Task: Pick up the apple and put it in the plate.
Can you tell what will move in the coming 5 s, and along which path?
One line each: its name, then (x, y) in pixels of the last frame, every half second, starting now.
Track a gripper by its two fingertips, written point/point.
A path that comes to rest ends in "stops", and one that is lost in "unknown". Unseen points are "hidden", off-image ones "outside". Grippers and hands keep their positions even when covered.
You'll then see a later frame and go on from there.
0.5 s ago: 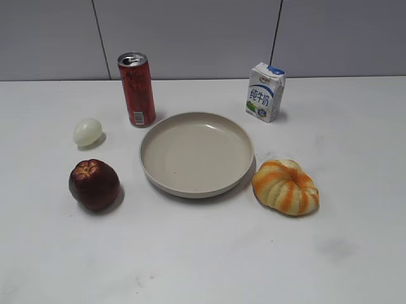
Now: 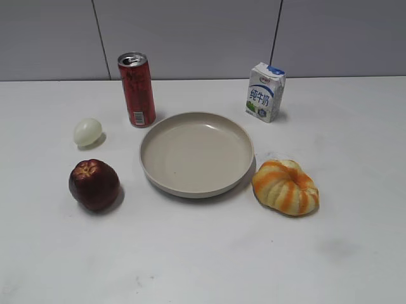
dark red apple: (95, 184) (95, 184) (95, 184) (95, 184) (95, 184) (97, 187) (97, 161) (143, 110) (187, 131) (194, 147) (195, 150)
robot's left gripper: outside outside outside outside (46, 134)/(76, 159) (76, 182)/(98, 205) (74, 163)/(94, 185) (117, 99)/(138, 120) (178, 129)/(196, 149) (181, 141)/(201, 163) (178, 113)/(200, 134)

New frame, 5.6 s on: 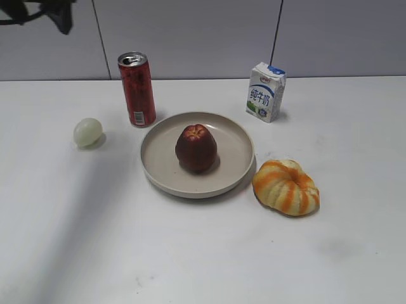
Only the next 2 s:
robot's left gripper: (19, 20)/(57, 31) outside outside stops

